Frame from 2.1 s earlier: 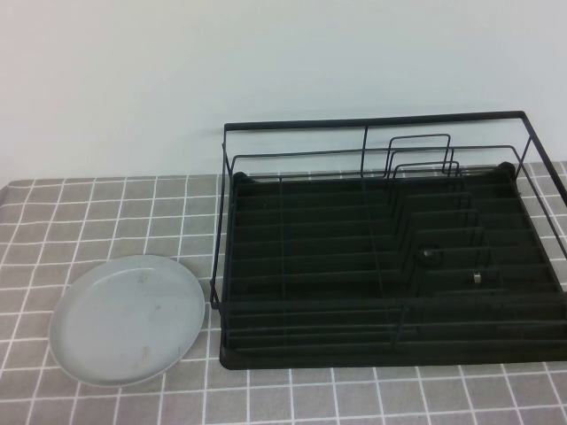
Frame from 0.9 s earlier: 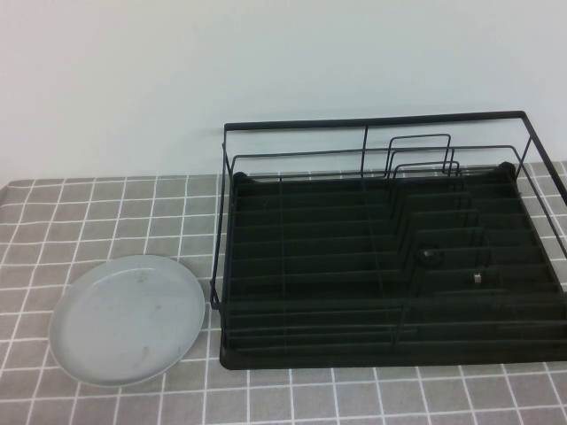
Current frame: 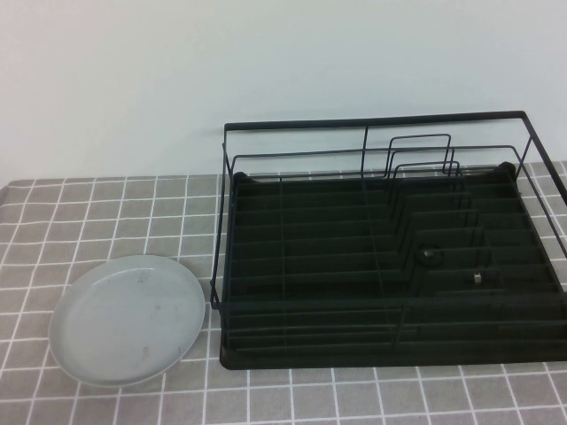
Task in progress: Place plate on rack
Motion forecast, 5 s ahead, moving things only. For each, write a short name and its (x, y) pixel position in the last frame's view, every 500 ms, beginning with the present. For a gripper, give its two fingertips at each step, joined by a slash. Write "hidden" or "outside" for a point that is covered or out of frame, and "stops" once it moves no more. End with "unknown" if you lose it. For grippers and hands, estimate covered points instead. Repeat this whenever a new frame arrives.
robot's left gripper: outside outside outside (36, 216)/(36, 216) (79, 237)/(79, 237) (33, 265)/(33, 265) (41, 271)/(41, 271) (38, 254)/(58, 252) (67, 275)/(84, 271) (83, 300)/(83, 300) (38, 180)/(38, 180)
robot's right gripper: outside outside outside outside outside outside (478, 304)/(478, 304) (476, 302)/(476, 302) (477, 300)/(477, 300) (477, 300)/(477, 300) (470, 293)/(470, 293)

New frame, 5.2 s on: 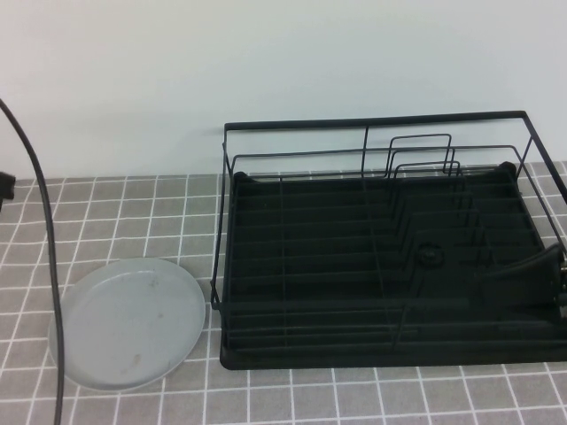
gray plate: (127, 324) (127, 324) (125, 324) (122, 324) (121, 324) (119, 321) (119, 315) (132, 314) (144, 313) (116, 242) (172, 210)
robot's left gripper: (14, 163)/(14, 163) (65, 222)/(88, 218) (84, 275)/(101, 272) (96, 276)/(113, 271) (69, 246)/(87, 243) (74, 265)/(92, 261) (90, 272)/(106, 268) (102, 269)/(117, 265) (119, 292)/(119, 292) (85, 229)/(85, 229) (87, 117)/(87, 117)
robot's right gripper: (468, 287)/(468, 287) (467, 288)/(467, 288) (467, 288)/(467, 288) (466, 290)/(466, 290) (466, 290)/(466, 290) (466, 291)/(466, 291) (466, 291)/(466, 291) (466, 290)/(466, 290) (466, 292)/(466, 292) (466, 292)/(466, 292) (455, 251)/(456, 249)

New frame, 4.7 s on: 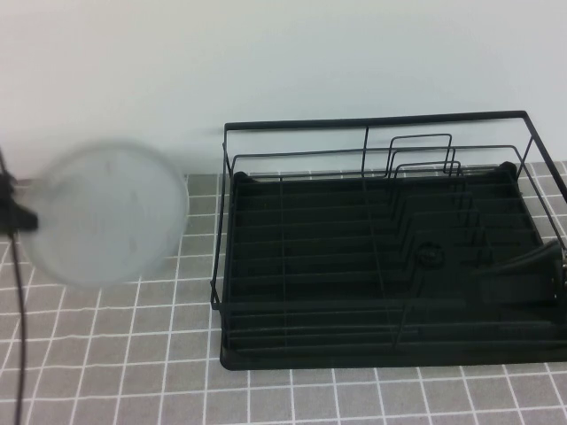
gray plate: (105, 213) (218, 207) (310, 216) (368, 230) (393, 237) (422, 192) (454, 114) (449, 126) (444, 136) (438, 165) (433, 188)
robot's left gripper: (62, 173)/(62, 173) (151, 133)/(151, 133) (264, 148)/(264, 148) (323, 154)/(323, 154) (326, 110)/(376, 109) (248, 31)/(250, 31) (66, 28)/(66, 28) outside outside outside outside
robot's right gripper: (461, 284)/(461, 284) (452, 242)/(458, 236) (452, 237)/(458, 229) (456, 226)/(458, 225) (457, 229)/(457, 229) (496, 183)/(496, 183) (565, 48)/(565, 48) (526, 67)/(526, 67) (481, 91)/(481, 91) (464, 134)/(465, 130) (464, 141)/(473, 110)

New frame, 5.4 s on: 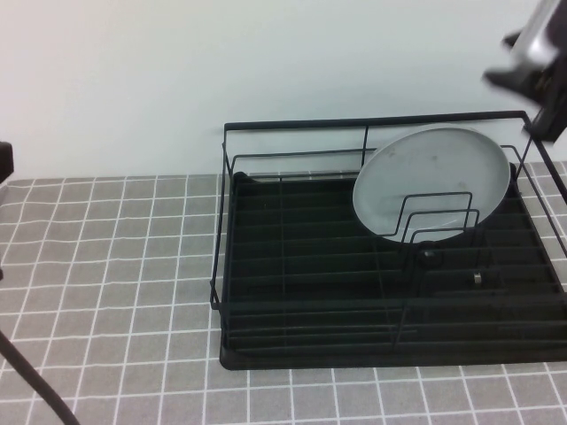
robot's left gripper: outside (52, 143)/(52, 143) (78, 161)/(79, 161) (103, 179)/(103, 179) (101, 182)/(101, 182) (35, 164)/(35, 164) outside (4, 422)/(4, 422) outside stops
robot's right gripper: (499, 58)/(519, 29) outside outside outside outside outside outside outside outside outside outside

